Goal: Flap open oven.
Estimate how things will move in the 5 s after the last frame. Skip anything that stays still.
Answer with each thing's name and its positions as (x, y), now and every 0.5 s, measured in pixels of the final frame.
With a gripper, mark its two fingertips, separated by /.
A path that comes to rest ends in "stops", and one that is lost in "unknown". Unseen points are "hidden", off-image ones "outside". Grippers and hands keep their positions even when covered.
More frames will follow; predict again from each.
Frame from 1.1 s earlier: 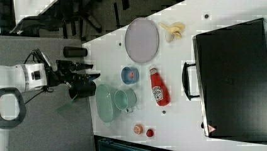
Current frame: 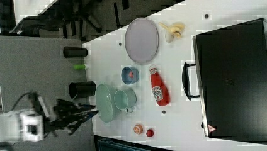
oven door with black handle: (197, 80) (197, 80) (197, 80) (197, 80) (197, 80) (197, 80) (196, 80) (192, 80) (189, 80) stops
robot gripper: (96, 107)/(99, 112) (119, 104)/(122, 108) (146, 92)/(149, 94) (166, 87)/(169, 89) (183, 87)/(186, 88) (194, 86)/(198, 87) (194, 84)/(197, 84) (187, 83)/(190, 83) (179, 83)/(182, 83) stops

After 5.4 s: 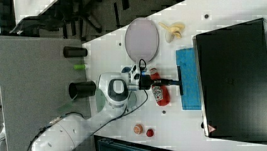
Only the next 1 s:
robot gripper: (179, 83)/(181, 83) (151, 73)/(153, 74) (134, 67)/(136, 69)

